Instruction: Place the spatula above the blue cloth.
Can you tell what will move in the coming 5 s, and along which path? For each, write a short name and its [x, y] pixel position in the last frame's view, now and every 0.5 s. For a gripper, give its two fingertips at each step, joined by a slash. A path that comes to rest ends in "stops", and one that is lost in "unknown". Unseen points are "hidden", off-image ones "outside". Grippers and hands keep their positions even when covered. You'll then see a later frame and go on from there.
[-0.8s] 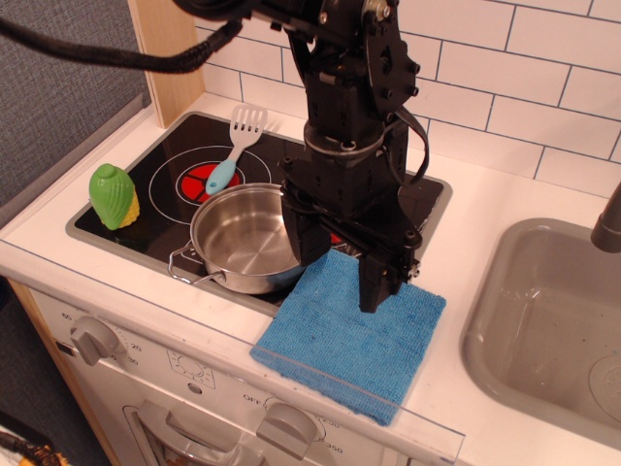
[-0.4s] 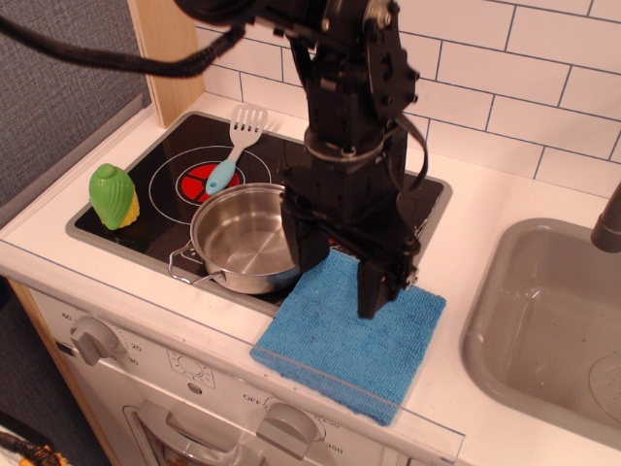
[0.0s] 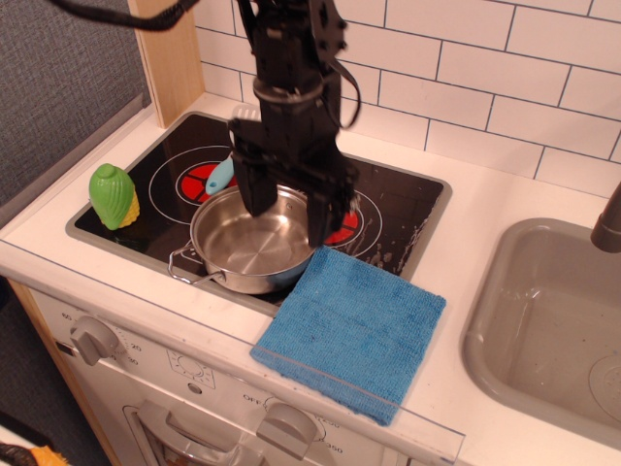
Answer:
white spatula with light blue handle: [236, 149] [236, 149] [236, 149] [242, 149] [240, 136] [361, 135] [481, 174] [471, 213] [456, 224] [434, 219] [412, 210]
black robot gripper: [258, 213]/[319, 244] [230, 201]/[290, 221] [202, 189]/[260, 198] [202, 186]/[247, 189] [207, 169]/[239, 176] [327, 172]/[358, 182] [441, 215]/[473, 229] [429, 257]/[460, 270] [413, 270]/[444, 283] [390, 264]/[422, 276] [367, 253]/[399, 266]

